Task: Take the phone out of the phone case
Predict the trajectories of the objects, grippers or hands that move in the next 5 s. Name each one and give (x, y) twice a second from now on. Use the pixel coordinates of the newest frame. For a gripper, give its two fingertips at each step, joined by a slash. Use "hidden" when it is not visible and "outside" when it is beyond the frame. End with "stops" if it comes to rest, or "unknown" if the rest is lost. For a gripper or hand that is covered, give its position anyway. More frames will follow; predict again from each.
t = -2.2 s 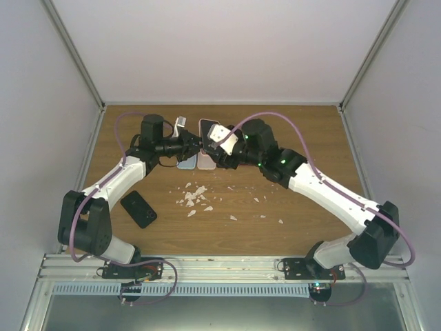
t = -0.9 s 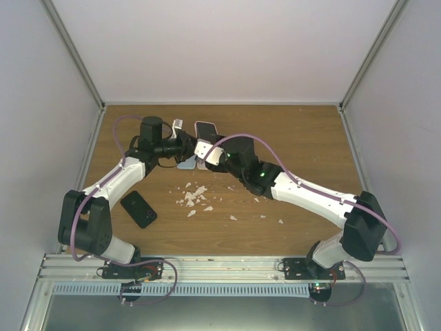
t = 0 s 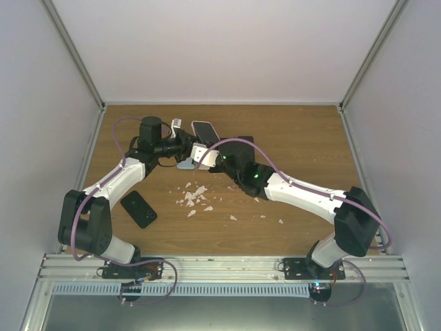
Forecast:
pink phone case: (206, 137) (206, 139) (205, 141) (200, 141) (191, 133) (182, 140) (172, 146) (165, 151) stops
phone with black screen: (206, 137) (206, 138) (207, 139) (213, 129) (222, 126) (224, 126) (227, 127) (228, 128) (228, 128) (229, 127) (231, 120)
robot's left gripper: (205, 144)/(205, 142) (205, 145)/(205, 143) (205, 147)/(206, 145) (198, 150)/(199, 148) (184, 139)/(186, 139) (163, 141)/(165, 140) (160, 156)/(161, 155) (160, 157)/(161, 157) (159, 159)/(162, 158) (147, 156)/(164, 151) (145, 110)/(161, 106)
robot's right gripper: (207, 145)/(208, 142) (208, 144)/(208, 141) (209, 146)/(209, 144) (213, 131)/(214, 129) (225, 129)/(226, 127) (228, 131)/(229, 129) (229, 130)/(230, 128) (230, 131)/(231, 129) (230, 131)/(231, 129) (230, 131)/(231, 129) (233, 124)/(234, 122)

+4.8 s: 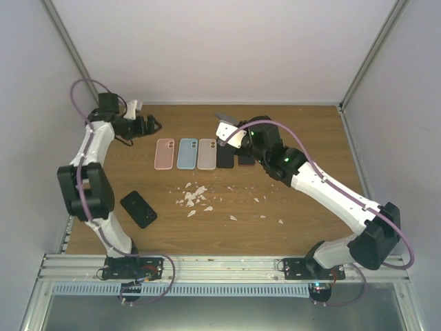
phone with black screen: (230, 124) (232, 110) (214, 110) (206, 114) (200, 116) (204, 113) (210, 111) (216, 114) (227, 122) (231, 122) (246, 120)
robot's left gripper: (143, 132)/(162, 127) (158, 105)/(165, 99) (188, 121)/(188, 114) (194, 126)/(193, 120) (195, 124)/(194, 121) (200, 120)/(200, 119) (205, 114)/(205, 114) (210, 119)/(210, 120) (221, 126)/(221, 126) (223, 126)/(223, 127) (216, 119)/(218, 129)
robot's right gripper: (232, 127)/(233, 125) (232, 119)/(233, 117) (215, 126)/(215, 125) (204, 134)/(203, 133) (201, 134)/(201, 133) (208, 139)/(209, 123) (236, 121)/(251, 93) (234, 130)/(246, 106) (234, 127)/(238, 118) (235, 124)/(235, 124) (251, 121)/(251, 120)

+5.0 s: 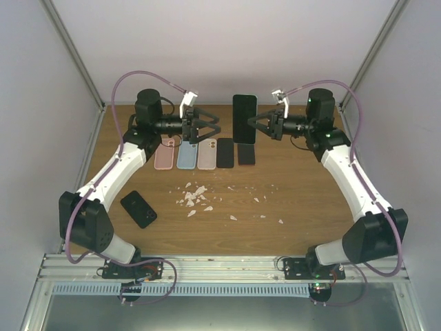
phone with black screen: (245, 119) (262, 130) (267, 138) (266, 144) (266, 146) (266, 147) (267, 149) stops
robot's left gripper: (218, 120)/(219, 130) (202, 117)/(207, 126) (200, 119)/(206, 129) (199, 120)/(205, 130) (198, 119)/(204, 128) (197, 119)/(203, 127) (196, 119)/(202, 126) (194, 119)/(201, 126) (182, 126)/(192, 131) (148, 140)/(162, 150) (131, 176)/(144, 196)
robot's right gripper: (249, 121)/(249, 120) (266, 130)/(267, 130) (272, 141)/(272, 141) (269, 147)/(270, 147) (268, 147)/(269, 147) (269, 147)/(270, 148) (269, 149)/(272, 150) (268, 148)/(275, 151) (268, 148)/(279, 152) (272, 141)/(284, 139) (271, 146)/(283, 142)

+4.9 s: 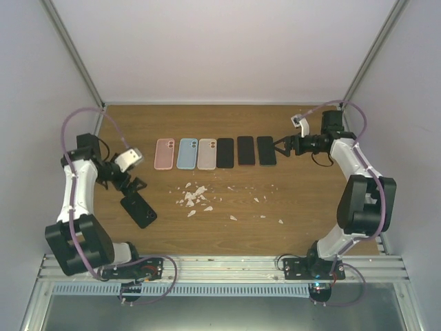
black-cased phone: (139, 209) (139, 209) (139, 209) (139, 209) (139, 209) (139, 209) (140, 208) (140, 209) (142, 209) (144, 204) (147, 198)
robot's left gripper: (132, 167)/(146, 185) (133, 195)/(139, 220) (138, 190)/(141, 215) (154, 183)/(158, 207) (133, 189)/(133, 215) (134, 191)/(133, 217) (154, 186)/(153, 211) (142, 193)/(141, 219) (143, 200)/(140, 225) (160, 194)/(156, 219) (154, 183)/(154, 207)

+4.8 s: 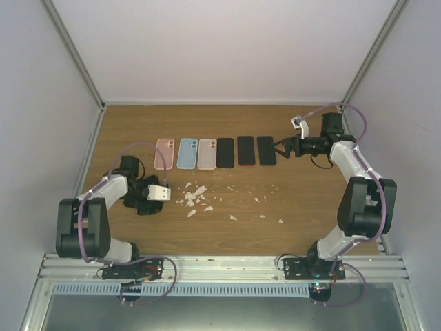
black-cased phone: (145, 200) (149, 196) (152, 191) (155, 187) (184, 182) (200, 193) (212, 199) (214, 204) (214, 205) (215, 198) (216, 173)
robot's left gripper: (159, 188)/(158, 212) (145, 182)/(146, 203) (142, 186)/(142, 204) (156, 179)/(157, 197) (187, 172)/(186, 190) (210, 187)/(205, 206) (216, 190)/(210, 208) (220, 196)/(213, 214) (220, 198)/(212, 216) (207, 173)/(202, 197) (206, 172)/(204, 192)
robot's right gripper: (271, 147)/(282, 143) (271, 147)/(282, 143) (271, 147)/(283, 142) (274, 130)/(285, 123) (267, 134)/(275, 113) (257, 169)/(256, 141) (245, 205)/(237, 185) (235, 203)/(228, 191) (231, 199)/(230, 195) (232, 196)/(231, 192) (234, 172)/(234, 169)

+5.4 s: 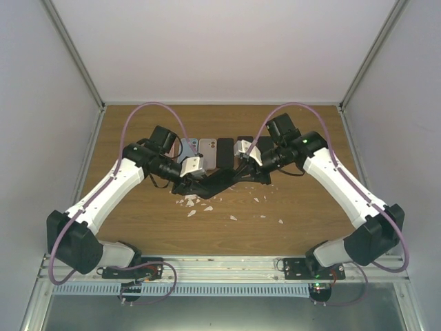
black-cased phone: (217, 183) (218, 173) (222, 153) (221, 138) (220, 135) (222, 134) (236, 127) (236, 127) (236, 129) stops
robot's left gripper: (209, 182)/(208, 193) (214, 177)/(214, 180) (218, 161)/(218, 163) (218, 147)/(218, 148) (217, 144)/(217, 145) (216, 143)/(218, 148) (213, 143)/(215, 151) (214, 143)/(216, 153) (215, 143)/(216, 150) (212, 139)/(216, 145) (216, 144)/(217, 152)
robot's right gripper: (234, 179)/(234, 176) (236, 166)/(236, 160) (243, 134)/(244, 121) (233, 132)/(233, 122) (224, 131)/(223, 129) (226, 128)/(226, 127) (242, 120)/(242, 119) (242, 121)/(242, 120) stops

